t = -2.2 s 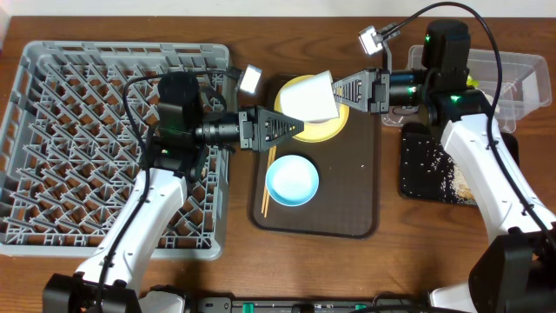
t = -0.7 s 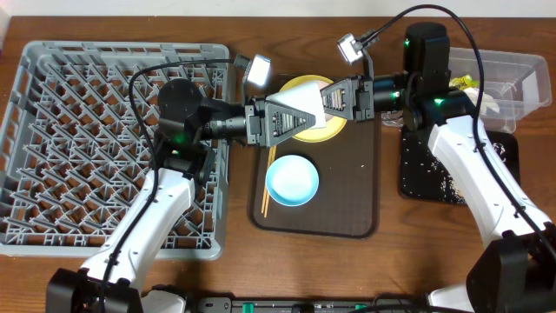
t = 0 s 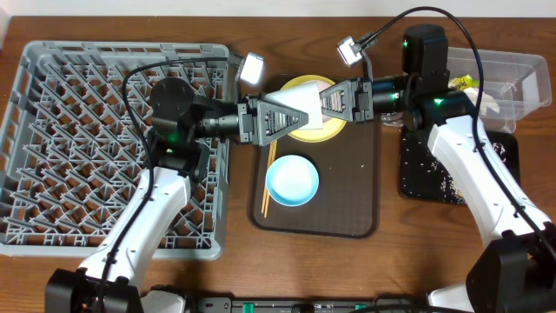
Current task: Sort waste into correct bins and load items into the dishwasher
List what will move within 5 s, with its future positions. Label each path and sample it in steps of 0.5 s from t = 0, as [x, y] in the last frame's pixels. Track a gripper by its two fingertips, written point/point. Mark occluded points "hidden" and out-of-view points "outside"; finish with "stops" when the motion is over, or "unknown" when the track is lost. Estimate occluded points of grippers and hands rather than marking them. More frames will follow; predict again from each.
white cup: [295, 107] [295, 107] [295, 106] [254, 92] [212, 78] [186, 73] [170, 94] [153, 127] [136, 159] [140, 174] [146, 179]
robot's left gripper: [305, 112]/[306, 123] [304, 112]/[305, 120] [304, 112]/[305, 120] [262, 96]/[265, 101] [212, 84]/[216, 86] [186, 76]/[196, 69] [173, 108]/[190, 95] [128, 141]/[155, 126] [116, 170]/[145, 155] [130, 181]/[158, 167] [135, 185]/[162, 172]
robot's right gripper: [307, 104]/[307, 104] [307, 105]/[307, 105] [307, 107]/[307, 106] [328, 105]/[328, 106] [338, 129]/[345, 130] [339, 130]/[347, 130] [351, 140]/[361, 141] [359, 145]/[371, 145] [361, 150]/[373, 149] stops

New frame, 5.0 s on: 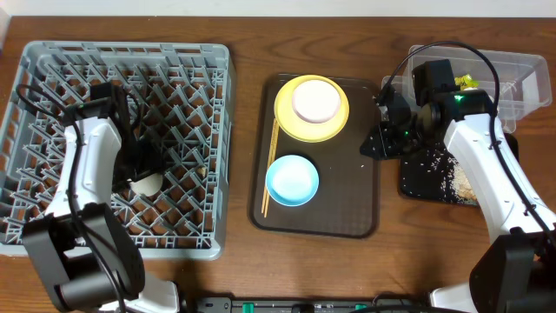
light blue bowl: [292, 180] [292, 180] [292, 180] [292, 180] [292, 180] [292, 180] [292, 180] [282, 170] [231, 119] [189, 78] [177, 73]
robot's left gripper: [135, 185]/[162, 172] [134, 188]/[164, 173] [128, 186]/[163, 168] [137, 149]/[176, 134] [229, 152]/[267, 156] [306, 184]/[335, 199] [313, 194]/[326, 202] [317, 196]/[318, 196] [302, 124]/[303, 124] [199, 64]/[200, 64] [167, 46]/[168, 46]
robot's right gripper: [362, 150]/[373, 150] [362, 151]/[373, 151] [362, 151]/[373, 151] [358, 152]/[378, 150] [367, 152]/[393, 153] [394, 153]/[422, 160] stops

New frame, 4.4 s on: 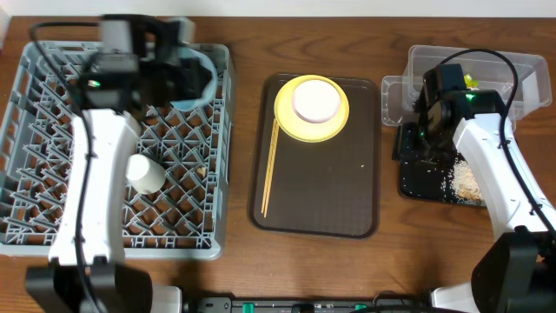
light blue bowl: [191, 79] [179, 74] [167, 68] [160, 66] [159, 67] [159, 69] [157, 80] [154, 97] [149, 100] stops
robot's left gripper: [210, 72]/[211, 72] [172, 47]/[173, 47] [168, 54]/[168, 54] [154, 61]/[154, 60] [154, 61]/[154, 61] [154, 61]/[154, 61] [154, 67]/[153, 64] [127, 94]/[125, 75] [111, 103]/[120, 81] [184, 75]/[215, 70] [296, 93]/[328, 109]
robot's right gripper: [394, 156]/[423, 162] [395, 156]/[423, 162] [395, 158]/[423, 165] [395, 159]/[423, 165] [395, 160]/[423, 166] [396, 161]/[422, 167] [395, 161]/[422, 167] [395, 161]/[423, 167] [395, 161]/[423, 167] [411, 167]/[444, 179] [420, 170]/[455, 184]

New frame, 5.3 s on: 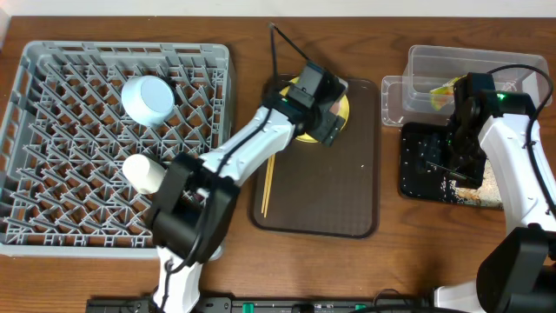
pale pink bowl: [315, 101] hidden hidden [231, 70] [194, 90] [184, 110] [176, 123] [172, 139] [170, 145] stops
robot's left gripper: [316, 112]/[340, 129] [324, 128]/[325, 129] [324, 122]/[325, 122] [275, 73]/[276, 74] [196, 83]/[197, 82] [177, 91]/[177, 90] [163, 101]/[163, 100] [148, 133]/[154, 114] [137, 132]/[149, 108] [141, 96]/[174, 85] [216, 127]/[254, 130]

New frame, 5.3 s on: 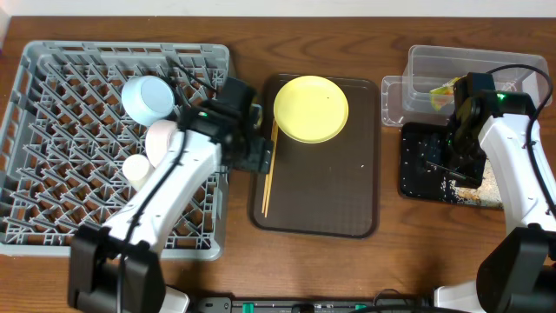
wooden chopstick: [271, 169] [271, 169] [271, 169] [271, 169] [276, 169] [283, 171] [284, 172] [273, 161] [240, 138] [210, 142] [210, 149]
yellow plate: [311, 109] [311, 109] [311, 109] [311, 109] [311, 109] [311, 109] [322, 111] [338, 115] stops
robot's left gripper: [237, 157]/[273, 164] [268, 174]/[299, 182] [274, 171]/[306, 180] [276, 169]/[307, 178] [276, 169]/[307, 177] [276, 173]/[305, 180] [288, 177]/[289, 177] [285, 178]/[286, 179] [238, 141]/[240, 141] [212, 144]/[213, 144] [202, 146]/[222, 148]

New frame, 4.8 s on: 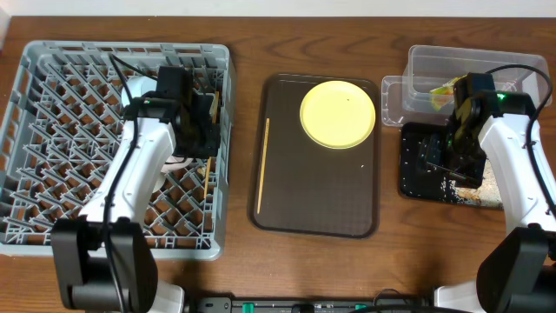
wooden chopstick: [263, 166] [263, 166] [263, 166] [263, 166] [264, 166] [266, 165] [264, 161] [247, 142] [219, 128] [207, 136] [210, 147]
robot's left gripper: [214, 147]/[215, 147] [201, 139]/[225, 141] [246, 142]/[270, 149] [261, 165]/[282, 172] [265, 169]/[284, 174] [269, 169]/[277, 171] [271, 170]/[273, 170] [270, 160]/[271, 160] [216, 130]/[218, 130] [211, 135]/[212, 135] [199, 139]/[221, 141]

